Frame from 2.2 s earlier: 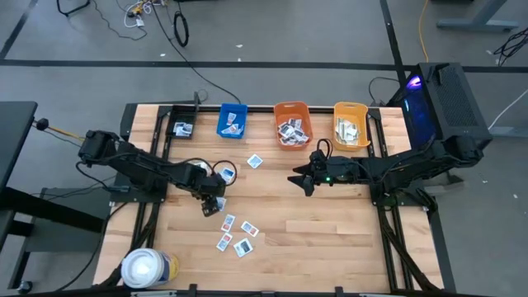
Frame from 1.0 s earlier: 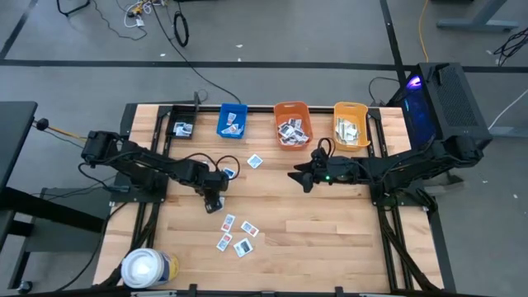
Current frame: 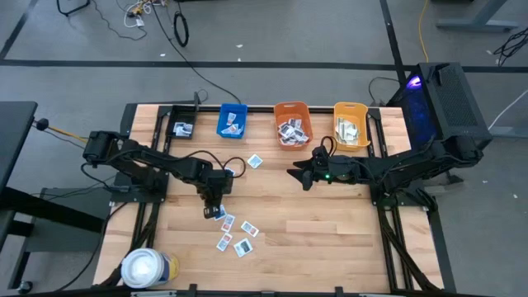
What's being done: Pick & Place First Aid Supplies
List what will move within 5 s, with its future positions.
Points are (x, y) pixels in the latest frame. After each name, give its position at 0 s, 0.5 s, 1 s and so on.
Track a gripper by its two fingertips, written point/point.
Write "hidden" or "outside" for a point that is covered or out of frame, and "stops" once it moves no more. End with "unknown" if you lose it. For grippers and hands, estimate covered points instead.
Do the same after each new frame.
robot's left gripper: (218, 206)/(218, 206) (217, 214)/(217, 215) (218, 212)/(216, 217) (223, 209)/(212, 220) (224, 209)/(212, 218) (226, 210)/(213, 218) (225, 211)/(212, 218) (222, 211)/(214, 216) (224, 211)/(217, 215) stops

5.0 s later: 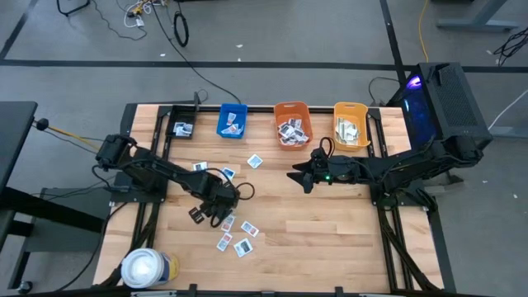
robot's left gripper: (222, 207)/(216, 212) (228, 189)/(222, 195) (228, 155)/(226, 163) (220, 131)/(221, 139) (205, 119)/(208, 127) (185, 104)/(192, 108) (178, 103)/(185, 105) (177, 104)/(184, 106) (176, 107)/(183, 109) stops

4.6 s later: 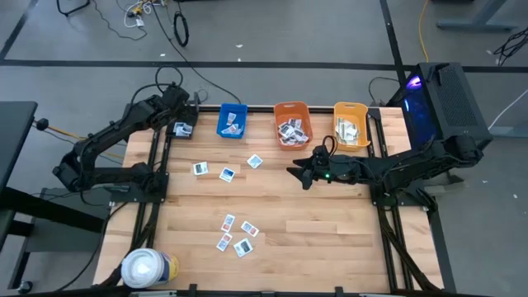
robot's left gripper: (176, 108)/(183, 111) (177, 109)/(184, 111) (177, 104)/(184, 107) (188, 106)/(195, 107) (190, 100)/(197, 102) (185, 94)/(192, 96) (178, 111)/(185, 113) (175, 120)/(181, 122) (175, 116)/(182, 118) stops

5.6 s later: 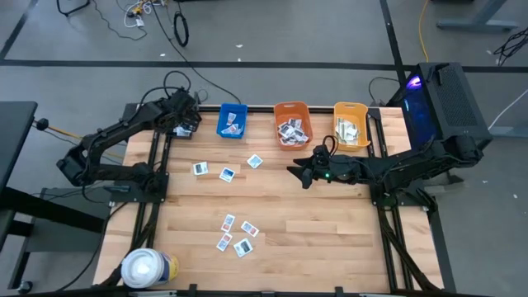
robot's left gripper: (173, 112)/(186, 117) (179, 115)/(190, 120) (199, 127)/(207, 135) (218, 150)/(222, 159) (221, 162)/(223, 170) (221, 165)/(222, 171) (219, 162)/(220, 167) (222, 164)/(224, 174) (225, 169)/(224, 183) (226, 171)/(224, 185) (232, 155)/(229, 174)
robot's right gripper: (287, 168)/(293, 161) (287, 168)/(293, 161) (287, 167)/(293, 160) (287, 166)/(293, 160) (285, 170)/(291, 161) (283, 170)/(288, 160) (276, 181)/(281, 170) (273, 182)/(278, 172) stops

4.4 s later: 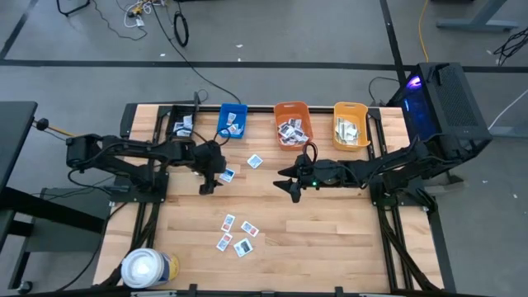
robot's left gripper: (225, 172)/(223, 185) (232, 157)/(230, 174) (231, 160)/(225, 178) (233, 166)/(225, 183) (231, 166)/(224, 182) (228, 170)/(223, 182) (227, 174)/(223, 182) (227, 174)/(223, 181) (226, 174)/(223, 180) (230, 168)/(228, 174) (225, 153)/(224, 159)

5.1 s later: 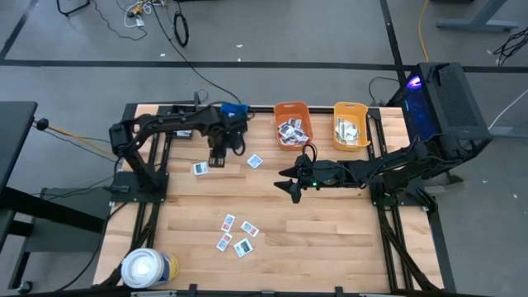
robot's left gripper: (222, 150)/(221, 156) (203, 129)/(205, 135) (202, 122)/(206, 126) (206, 110)/(210, 114) (187, 94)/(192, 97) (178, 94)/(184, 97) (172, 97)/(178, 99) (174, 96)/(180, 99) (175, 97)/(181, 99) (172, 97)/(183, 102) (182, 106)/(192, 110)

